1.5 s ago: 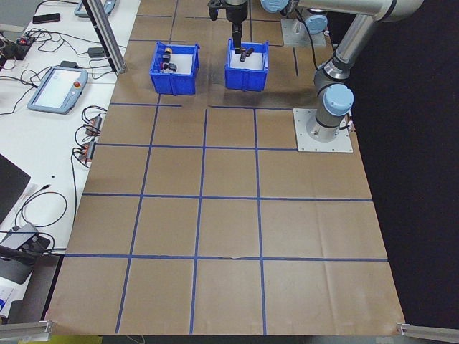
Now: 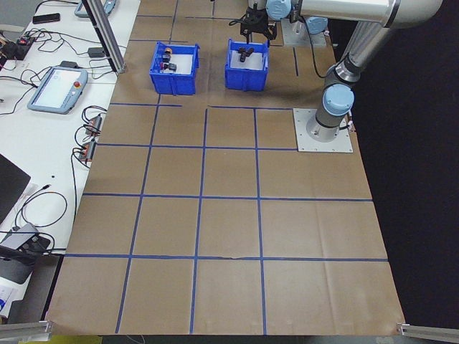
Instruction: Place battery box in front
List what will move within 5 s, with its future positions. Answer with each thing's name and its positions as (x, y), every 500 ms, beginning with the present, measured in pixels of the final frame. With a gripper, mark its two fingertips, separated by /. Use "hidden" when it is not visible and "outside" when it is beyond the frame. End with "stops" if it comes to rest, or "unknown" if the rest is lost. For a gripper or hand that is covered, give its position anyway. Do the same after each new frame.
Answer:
blue bin with red and yellow push buttons: (174, 69) (174, 69) (174, 69) (174, 69) (174, 69) (174, 69) (170, 64) (166, 60) (170, 45) (175, 28) (180, 11)
blue bin with dark cylindrical batteries: (247, 65) (247, 65) (247, 65) (247, 65) (249, 65) (253, 66) (252, 64) (251, 63) (240, 63) (228, 65) (214, 65)
robot's left gripper: (268, 47)/(249, 44) (275, 54)/(257, 53) (277, 56)/(260, 55) (276, 61)/(260, 60) (271, 66)/(265, 65) (269, 63)/(269, 63) (269, 59)/(269, 59) (268, 60)/(268, 60) (264, 61)/(264, 61) (254, 68)/(253, 68) (234, 63)/(234, 63)
robot's right gripper: (212, 3)/outside (201, 12)/(188, 6) (194, 34)/(178, 29) (202, 51)/(184, 51) (205, 62)/(188, 63) (198, 69)/(191, 68) (193, 64)/(192, 64) (187, 56)/(186, 56) (182, 38)/(182, 38) (184, 18)/(183, 18) (197, 4)/(196, 4)

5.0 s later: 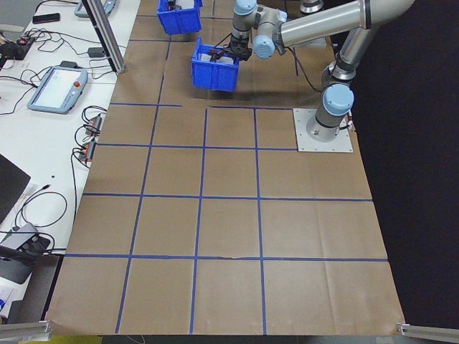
blue bin with red and yellow push buttons: (179, 11) (195, 9) (204, 7) hidden hidden hidden hidden hidden hidden (237, 45) (237, 55)
blue bin with dark cylindrical batteries: (216, 66) (196, 59) (186, 56) (183, 57) (183, 58) stops
robot's left gripper: (236, 64)/(236, 64) (215, 55)/(215, 55) (205, 51)/(204, 51) (204, 53)/(199, 52) (209, 54)/(193, 51) (206, 46)/(190, 42) (219, 43)/(203, 35) (232, 46)/(224, 32) (238, 52)/(238, 38) (245, 55)/(246, 42) (247, 56)/(248, 42)
robot's right gripper: (196, 4)/(195, 4) (212, 2)/(211, 2) (222, 4)/(221, 4) (223, 5)/(223, 5) (226, 5)/(225, 5) (231, 7)/(230, 7) (239, 14)/(238, 14) (243, 21)/(242, 21) (250, 30)/(249, 30) (256, 40)/(255, 39) (257, 52)/(251, 51)

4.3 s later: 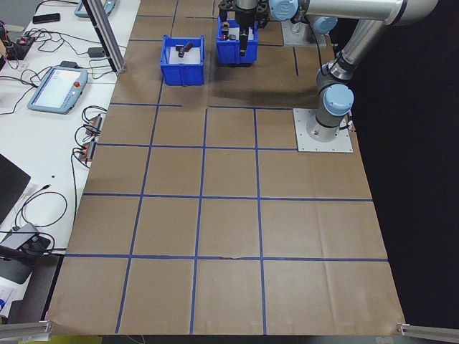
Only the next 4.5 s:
blue bin with red and yellow push buttons: (237, 41) (237, 50) (238, 57) stops
robot's left gripper: (242, 55)/(243, 42) (247, 56)/(247, 43) (247, 56)/(247, 43) (245, 58)/(246, 45) (238, 58)/(239, 44) (233, 57)/(234, 44) stops
robot's right gripper: (254, 35)/(253, 35) (255, 47)/(254, 47) (263, 52)/(246, 50) (264, 47)/(248, 45) (263, 31)/(246, 28) (246, 16)/(233, 8) (234, 5)/outside outside outside outside

